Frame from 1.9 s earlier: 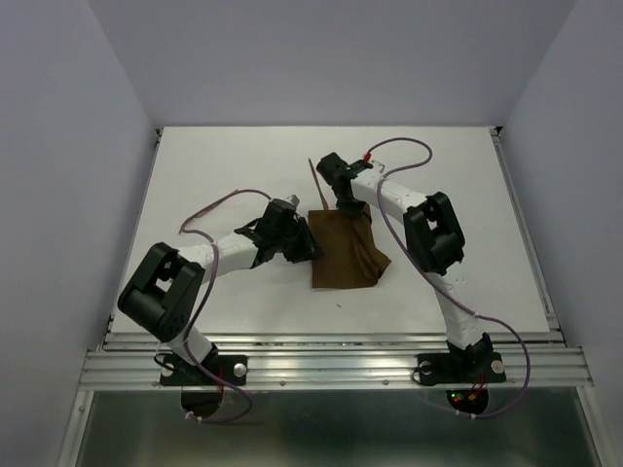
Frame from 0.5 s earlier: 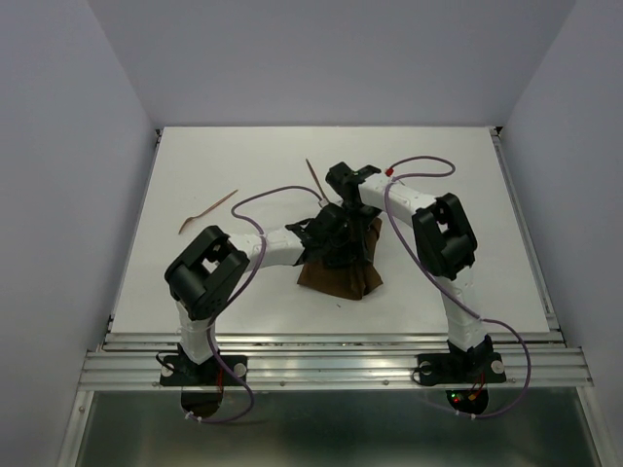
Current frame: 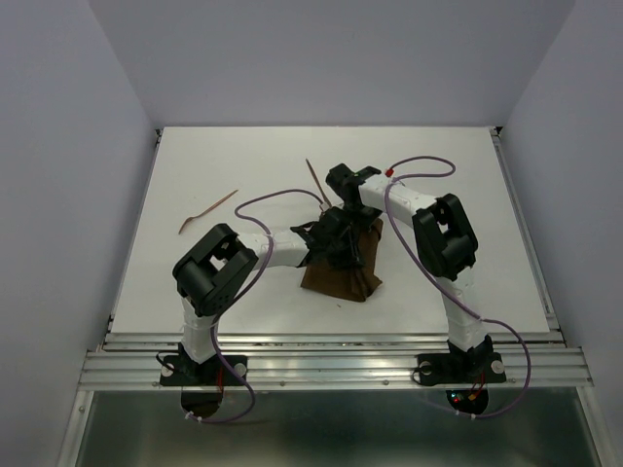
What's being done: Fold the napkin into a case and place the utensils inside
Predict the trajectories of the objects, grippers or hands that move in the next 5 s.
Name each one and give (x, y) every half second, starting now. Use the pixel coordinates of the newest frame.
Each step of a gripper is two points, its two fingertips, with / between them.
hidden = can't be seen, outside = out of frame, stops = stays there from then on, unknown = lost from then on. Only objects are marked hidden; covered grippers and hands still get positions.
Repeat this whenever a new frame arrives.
robot's left gripper: (357, 264)/(363, 263) (359, 268)/(359, 268) (358, 269)/(358, 269) (358, 271)/(358, 271) (359, 274)/(359, 274) (360, 276)/(360, 276) (360, 276)/(360, 276) (360, 276)/(360, 276) (362, 276)/(362, 276) (362, 276)/(362, 276) (359, 272)/(359, 272)
robot's right gripper: (366, 230)/(366, 230) (366, 231)/(366, 231) (353, 225)/(370, 236) (356, 235)/(376, 245) (380, 236)/(389, 240) (402, 232)/(408, 236) (406, 243)/(411, 246) (395, 239)/(399, 242) (385, 234)/(390, 236) (377, 230)/(382, 233) (371, 228)/(376, 230)

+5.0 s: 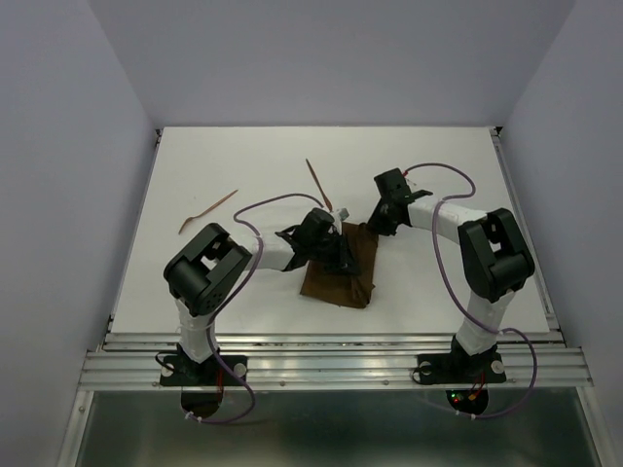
robot's left gripper: (359, 272)/(359, 272) (341, 267)/(361, 265) (348, 280)/(365, 279) (361, 286)/(361, 286) (349, 281)/(349, 281) (343, 281)/(343, 281) (342, 282)/(342, 282) (339, 278)/(339, 278) (332, 271)/(332, 271) stops
robot's right gripper: (371, 228)/(376, 230) (375, 227)/(380, 229) (375, 227)/(380, 229) (376, 227)/(380, 229) (376, 226)/(380, 228) (374, 225)/(382, 229) (378, 230)/(398, 241) (375, 244)/(394, 255) (371, 241)/(391, 252) (373, 223)/(384, 229) (372, 223)/(379, 226)

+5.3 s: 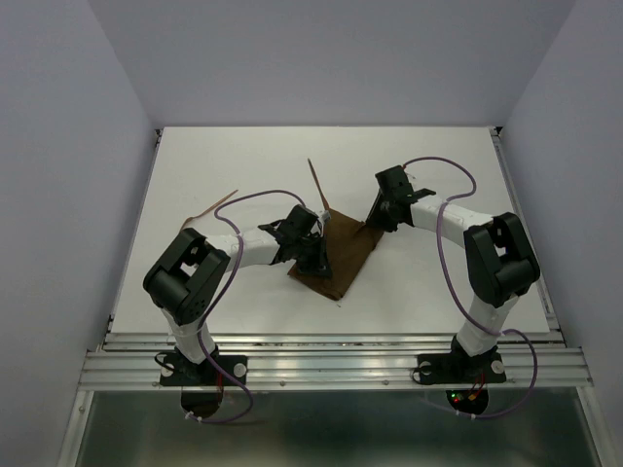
robot's left gripper: (331, 275)/(331, 275) (331, 275)/(331, 275) (331, 276)/(331, 276) (331, 277)/(331, 277) (317, 269)/(332, 269) (340, 257)/(345, 256) (355, 263)/(358, 262) (345, 273)/(348, 272) (337, 279)/(341, 279) (337, 288)/(340, 288) (317, 242)/(321, 241)
robot's right gripper: (369, 222)/(376, 225) (365, 222)/(372, 226) (365, 219)/(371, 221) (362, 221)/(365, 222) stops

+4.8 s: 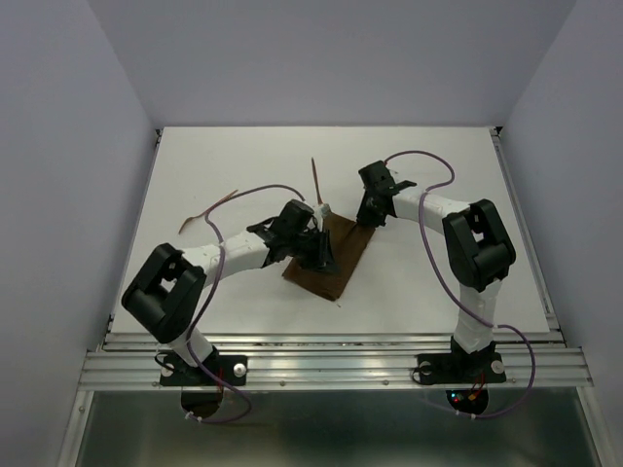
robot's left gripper: (333, 270)/(337, 269) (313, 257)/(316, 256) (312, 261)/(316, 260) (311, 265)/(314, 265) (313, 263)/(316, 262) stops
robot's right gripper: (360, 222)/(363, 223) (354, 224)/(359, 225) (350, 223)/(358, 225) (345, 225)/(354, 227) (337, 228)/(350, 230) (342, 236)/(353, 238) (349, 239)/(353, 239) (346, 238)/(346, 238) (342, 238)/(342, 238) (344, 237)/(344, 237) (336, 230)/(351, 231)

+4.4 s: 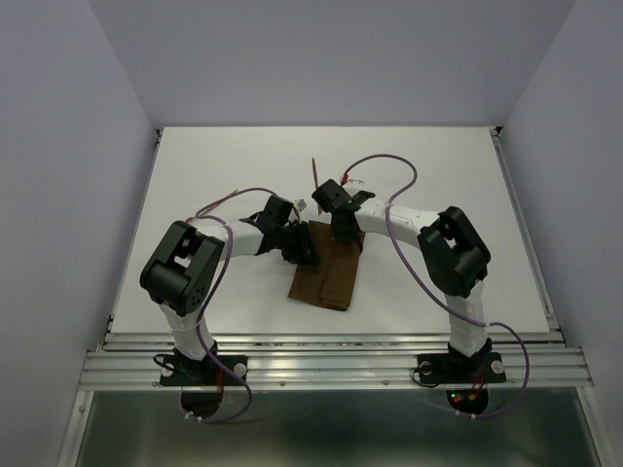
robot's left gripper: (316, 262)/(320, 261) (316, 262)/(319, 261) (316, 253)/(321, 252) (325, 238)/(330, 236) (326, 241)/(331, 240) (328, 241)/(333, 240) (321, 241)/(326, 240) (297, 233)/(317, 230) (298, 238)/(314, 236) (311, 236)/(313, 236) (312, 235)/(312, 235)
robot's right gripper: (344, 237)/(344, 237) (337, 232)/(350, 233) (366, 216)/(368, 216) (357, 226)/(358, 226) (352, 228)/(353, 228) (347, 229)/(348, 229) (351, 228)/(352, 229) stops

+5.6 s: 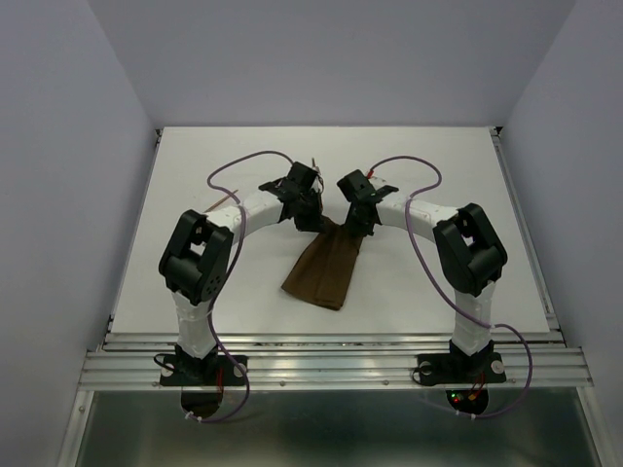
brown cloth napkin: (325, 267) (328, 268) (333, 268) (337, 267) stops
robot's left gripper: (326, 230)/(326, 230) (341, 232)/(341, 232) (347, 241)/(347, 241) (350, 241)/(350, 241) (350, 241)/(350, 241) (350, 241)/(350, 241) (352, 238)/(352, 238) (354, 239)/(354, 239) (354, 241)/(361, 237) (351, 240)/(358, 236) (352, 234)/(352, 234)
robot's right gripper: (353, 232)/(354, 233) (352, 233)/(354, 233) (351, 233)/(352, 234) (361, 229)/(365, 231) (369, 234)/(373, 236) (364, 238)/(366, 239) stops

